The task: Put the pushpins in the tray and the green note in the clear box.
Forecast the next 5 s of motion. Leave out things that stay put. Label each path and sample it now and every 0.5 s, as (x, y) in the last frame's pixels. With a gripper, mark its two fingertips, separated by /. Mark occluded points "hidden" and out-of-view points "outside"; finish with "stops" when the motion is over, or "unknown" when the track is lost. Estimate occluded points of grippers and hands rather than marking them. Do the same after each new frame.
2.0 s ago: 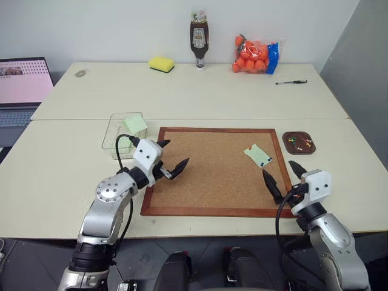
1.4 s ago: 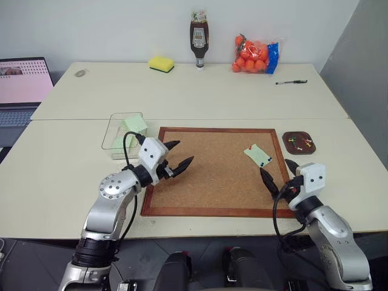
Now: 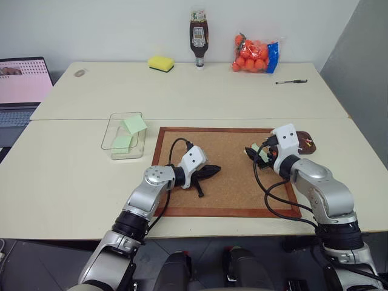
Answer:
right gripper: (245, 147)/(264, 142) (244, 151)/(259, 144) (246, 149)/(254, 145) (249, 146)/(252, 145) (251, 139)/(254, 138) (275, 138)/(278, 137) (289, 141)/(291, 139) (291, 142)/(294, 140) (290, 144)/(298, 140) (290, 145)/(301, 139) (287, 146)/(296, 140)

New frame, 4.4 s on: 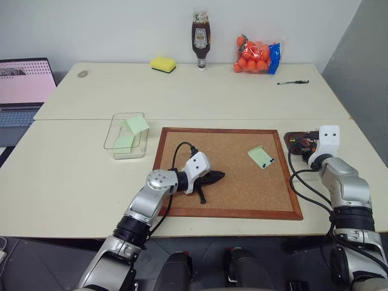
blue pushpin: (272, 160) (273, 161) (271, 160) hidden hidden hidden hidden hidden hidden hidden (297, 142)
right gripper: (289, 145)/(301, 139) (291, 142)/(302, 136) (273, 161)/(273, 157) (270, 161)/(272, 157) (269, 160)/(270, 157) (272, 151)/(273, 149) (289, 142)/(290, 141) (292, 141)/(297, 138) (289, 142)/(299, 137) (281, 135)/(298, 132) (254, 164)/(267, 158)

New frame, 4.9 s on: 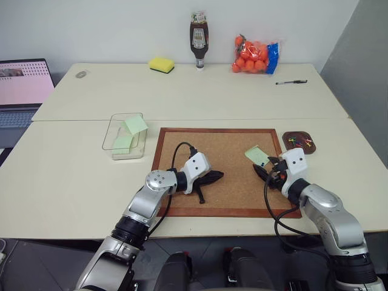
green note: (258, 156) (258, 156) (257, 154) (251, 142) (248, 140) (244, 141) (241, 143) (236, 143) (237, 144) (232, 139) (228, 134)
left gripper: (223, 173)/(224, 174) (223, 173)/(224, 174) (222, 172)/(223, 174) (216, 170)/(217, 173) (188, 144)/(194, 157) (206, 129)/(215, 150) (235, 126)/(243, 150) (229, 130)/(241, 148) (236, 136)/(241, 142) (232, 135)/(234, 138) (227, 133)/(228, 135)
right gripper: (253, 164)/(267, 157) (256, 164)/(265, 160) (259, 160)/(261, 158) (257, 143)/(259, 141) (256, 137)/(257, 135) (252, 134)/(254, 132) (248, 132)/(250, 130) (241, 130)/(242, 128) (239, 130)/(241, 128) (259, 132)/(261, 130) (278, 134)/(280, 132)

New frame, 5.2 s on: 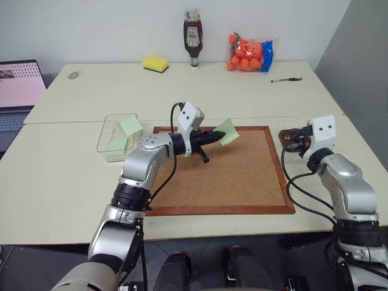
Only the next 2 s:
green note: (226, 132) (216, 128) (189, 114) (127, 114) (118, 125)
left gripper: (225, 133)/(226, 134) (215, 128)/(216, 129) (189, 113)/(189, 115) (128, 115)/(128, 118) (115, 121)/(117, 126)
right gripper: (284, 135)/(286, 133) (281, 137)/(289, 131) (263, 130)/(276, 120) (194, 144)/(202, 124) (180, 145)/(187, 125)

